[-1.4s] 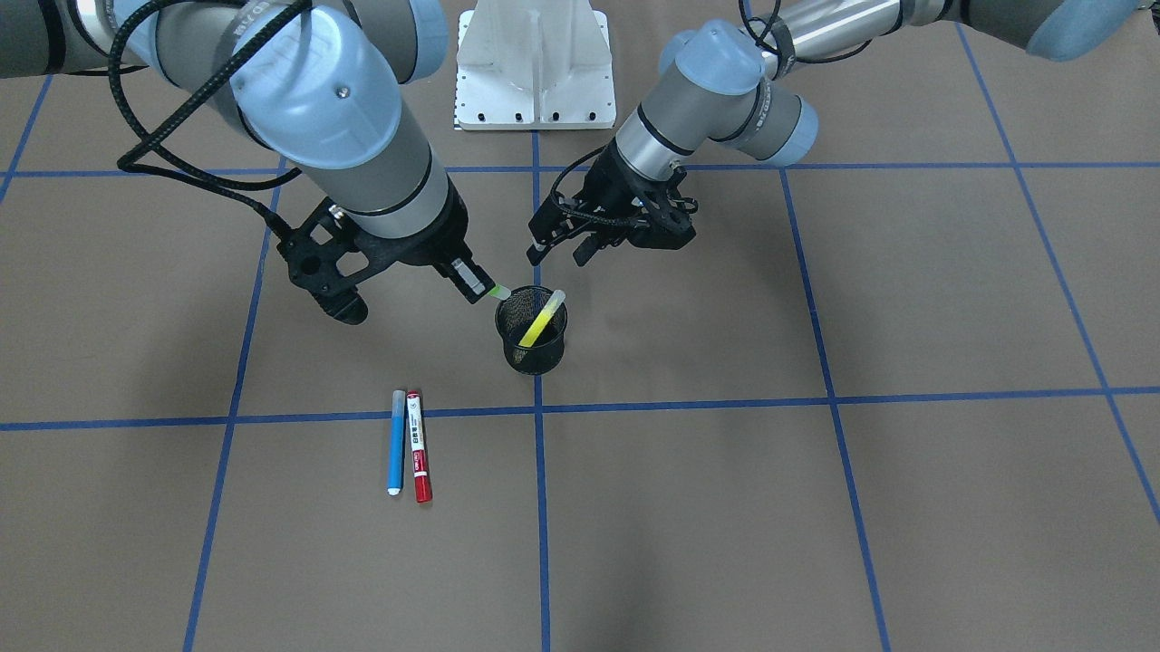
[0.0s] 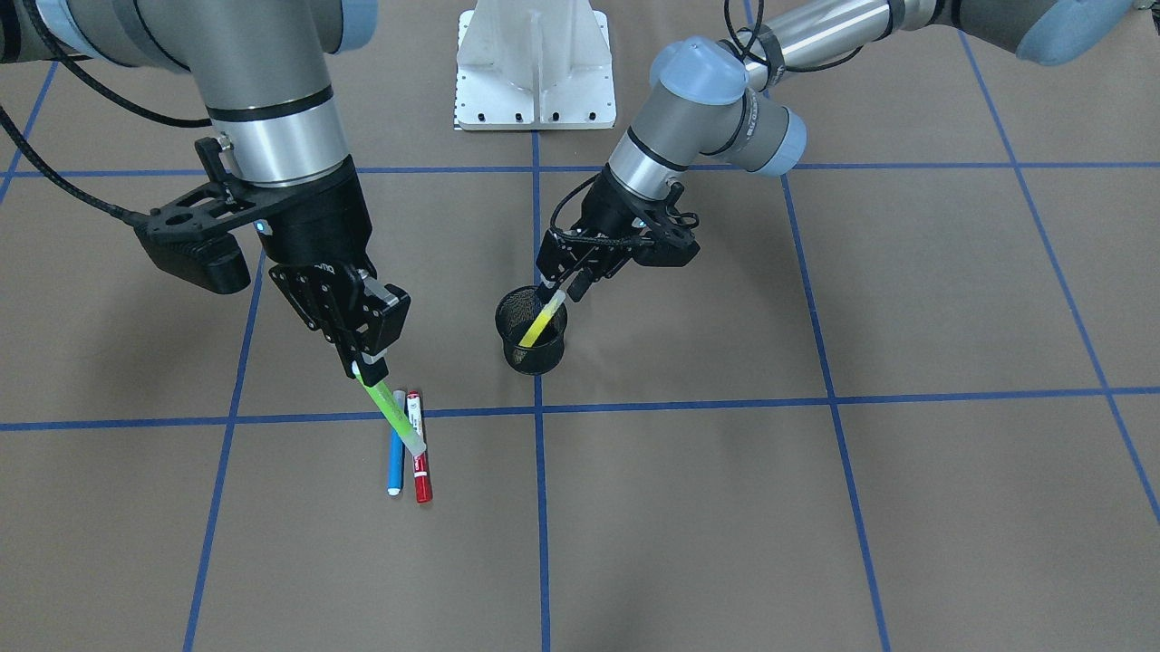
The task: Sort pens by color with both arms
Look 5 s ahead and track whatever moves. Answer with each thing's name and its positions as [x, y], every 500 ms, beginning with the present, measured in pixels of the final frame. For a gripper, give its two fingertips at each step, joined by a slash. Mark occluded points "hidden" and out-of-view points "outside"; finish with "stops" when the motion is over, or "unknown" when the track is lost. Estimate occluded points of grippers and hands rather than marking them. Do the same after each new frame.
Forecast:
green pen: [390, 409] [422, 455] [446, 457] [463, 455] stops
yellow pen: [540, 324] [540, 324] [540, 324] [541, 321] [547, 306] [553, 291] [554, 283] [525, 309] [502, 375] [482, 435] [482, 435]
robot's left gripper: [571, 299]/[540, 300] [569, 302]/[545, 303] [564, 301]/[544, 302] [556, 299]/[547, 300] [549, 288]/[540, 287] [559, 270]/[548, 269] [577, 244]/[565, 244] [548, 268]/[535, 267] [512, 336]/[497, 336] [496, 387]/[481, 389] [490, 390]/[476, 392]
robot's right gripper: [377, 380]/[364, 375] [403, 420]/[393, 416] [423, 446]/[416, 442] [451, 426]/[446, 421] [453, 423]/[448, 418] [454, 422]/[449, 417] [459, 422]/[446, 409] [462, 420]/[448, 406] [379, 457]/[366, 431] [257, 469]/[233, 440] [177, 447]/[123, 416]

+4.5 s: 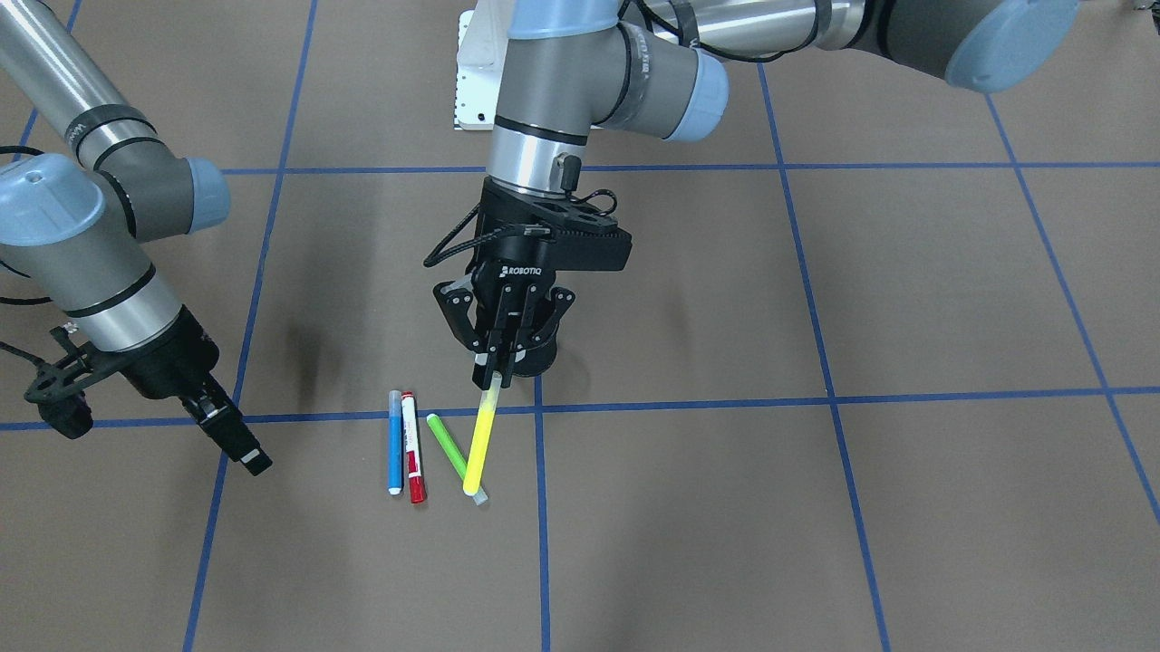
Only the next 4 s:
robot's left gripper: [498, 384]/[483, 386] [490, 390]/[476, 392] [494, 398]/[480, 400] [494, 403]/[477, 406] [505, 395]/[448, 402] [520, 368]/[432, 367] [688, 343]/[602, 346] [875, 334]/[784, 337] [1067, 363]/[971, 360]
robot's right gripper: [266, 470]/[245, 440] [182, 451]/[131, 419] [152, 391]/[75, 369] [146, 356]/[60, 340] [150, 354]/[63, 338] [154, 347]/[68, 331] [163, 312]/[81, 294] [157, 251]/[71, 232] [22, 271]/outside

